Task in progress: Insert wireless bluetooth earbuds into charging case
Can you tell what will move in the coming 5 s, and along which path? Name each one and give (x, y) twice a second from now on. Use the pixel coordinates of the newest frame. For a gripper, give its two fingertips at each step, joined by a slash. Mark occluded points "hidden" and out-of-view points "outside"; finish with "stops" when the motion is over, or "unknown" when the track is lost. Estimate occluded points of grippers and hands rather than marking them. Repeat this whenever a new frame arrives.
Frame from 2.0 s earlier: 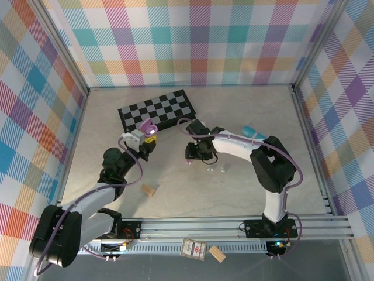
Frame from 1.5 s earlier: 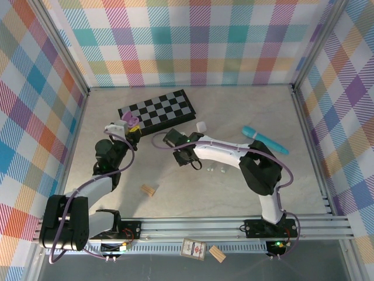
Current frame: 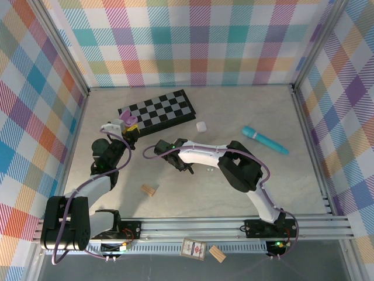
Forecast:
purple charging case: (129, 119) (130, 119) (134, 118) (147, 124) (165, 132) (183, 141) stops
purple earbud: hidden hidden hidden hidden hidden (195, 146) (192, 146) (190, 146) (188, 146) (187, 145) hidden
robot's left gripper: (130, 122)/(136, 124) (131, 123)/(137, 124) (133, 123)/(139, 125) (156, 129)/(161, 134) (175, 141)/(178, 147) (184, 145)/(186, 151) (186, 146)/(187, 152) (186, 147)/(188, 153) (186, 146)/(187, 152) (185, 144)/(187, 151) (184, 142)/(186, 149)
robot's right gripper: (188, 157)/(192, 153) (188, 156)/(191, 154) (192, 153)/(194, 151) (202, 140)/(205, 140) (201, 138)/(204, 139) (195, 138)/(198, 139) (189, 139)/(192, 139) (190, 138)/(193, 139) (188, 137)/(195, 138) (187, 127)/(200, 127) (190, 129)/(203, 131)

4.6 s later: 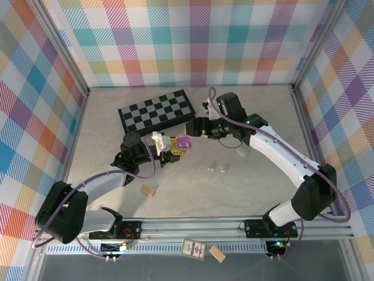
purple charging case: (183, 142) (184, 142) (183, 138) (184, 138) (208, 132) (213, 137) (215, 138) stops
mint green charging case: (242, 150) (242, 150) hidden hidden (242, 150) (242, 150) (242, 150) (241, 150) (239, 151) (238, 151) (231, 151)
robot's left gripper: (185, 144)/(186, 151) (184, 141)/(187, 148) (184, 136)/(186, 143) (179, 132)/(187, 149) (176, 144)/(186, 165) (174, 147)/(184, 167) (174, 149)/(185, 169) (176, 149)/(186, 169) (176, 148)/(186, 168) stops
robot's right gripper: (187, 127)/(200, 128) (190, 129)/(201, 132) (182, 131)/(184, 136) (185, 132)/(187, 134) (211, 129)/(215, 131) (212, 132)/(218, 136) (226, 131)/(246, 132) (233, 149)/(251, 148) (234, 149)/(246, 149) (235, 152)/(245, 151) (234, 151)/(241, 150)

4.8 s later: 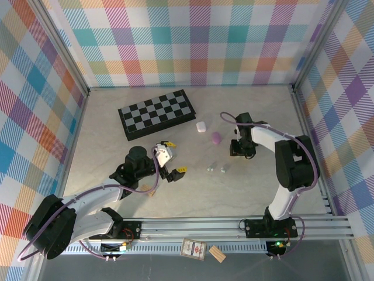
mint green charging case: (238, 150) (217, 153) (199, 158) (191, 163) (189, 166) (188, 167) (188, 167) (189, 165) (191, 164) (192, 162) (192, 159)
robot's left gripper: (177, 147)/(187, 167) (179, 141)/(190, 159) (186, 153)/(190, 169) (191, 163)/(190, 175) (191, 166)/(191, 176) (191, 167)/(191, 176) (191, 169)/(190, 176) (191, 166)/(191, 174) (191, 166)/(191, 174) (192, 163)/(191, 171) (192, 157)/(193, 165)
robot's right gripper: (237, 152)/(244, 152) (218, 150)/(224, 147) (201, 162)/(204, 156) (195, 168)/(196, 161) (193, 171)/(194, 164) (193, 172)/(194, 165) (194, 173)/(194, 166) (194, 171)/(196, 157) (199, 162)/(203, 148) (204, 153)/(211, 138) (221, 141)/(234, 137)

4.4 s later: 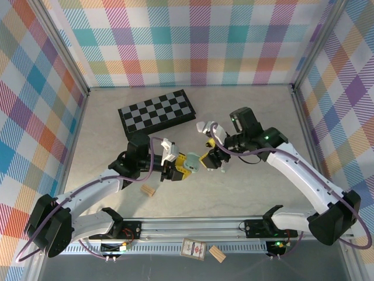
mint green charging case: (192, 163) (192, 160) (192, 157) stops
robot's left gripper: (192, 164)/(191, 172) (192, 158)/(193, 166) stops
robot's right gripper: (202, 155)/(208, 141) (219, 141)/(230, 133) (222, 155)/(235, 158) (214, 165)/(223, 172) (217, 162)/(226, 169) (221, 155)/(231, 162) (222, 160)/(230, 165) (221, 160)/(227, 163) (220, 160)/(226, 163) (223, 161)/(226, 163) (224, 161)/(227, 162)

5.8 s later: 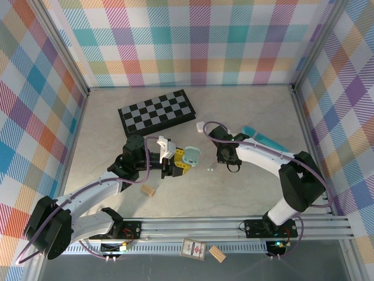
mint green charging case: (191, 156) (189, 150) (190, 149) (190, 148) (190, 149) (190, 148) (189, 147) (187, 146) stops
mint green earbud: hidden hidden (202, 154) (196, 155) (192, 155) (191, 154) (191, 151) stops
robot's left gripper: (190, 157)/(190, 166) (188, 152)/(189, 159) (189, 150)/(190, 158) (189, 151)/(190, 158) (189, 151)/(190, 159) (189, 151)/(190, 159) (188, 149)/(189, 157) (186, 147)/(187, 155) (186, 148)/(187, 156) stops
robot's right gripper: (229, 154)/(232, 154) (228, 149)/(231, 150) (212, 142)/(215, 141) (195, 146)/(198, 144) (195, 145)/(197, 144) (193, 148)/(197, 145) (197, 147)/(207, 139) (224, 145)/(233, 149) (207, 154)/(216, 157) (202, 160)/(211, 160) (205, 166)/(212, 165)

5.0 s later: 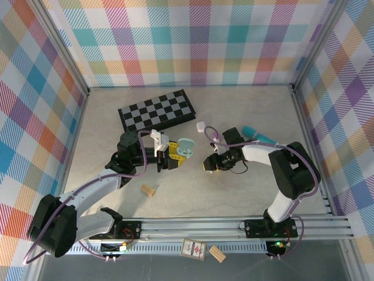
mint green charging case: (185, 148) (186, 148) (186, 148) (181, 142) (178, 135) stops
mint green earbud: (188, 152) (188, 152) (189, 152) (184, 146) (181, 138) (183, 140) hidden hidden hidden hidden hidden
mint green earbud: (210, 170) hidden hidden hidden (202, 144) (190, 141) hidden hidden hidden hidden (178, 140)
robot's left gripper: (184, 149)/(185, 157) (185, 150)/(186, 157) (185, 150)/(186, 157) (180, 143)/(183, 151) (177, 137)/(181, 144) stops
robot's right gripper: (205, 167)/(212, 166) (208, 169)/(212, 168) (208, 169)/(210, 169) (213, 152)/(217, 152) (203, 136)/(207, 135) (184, 131)/(187, 130) (177, 133)/(180, 132) (178, 133)/(181, 132) (176, 135)/(182, 132) (183, 132)/(189, 129) (181, 121)/(192, 118)

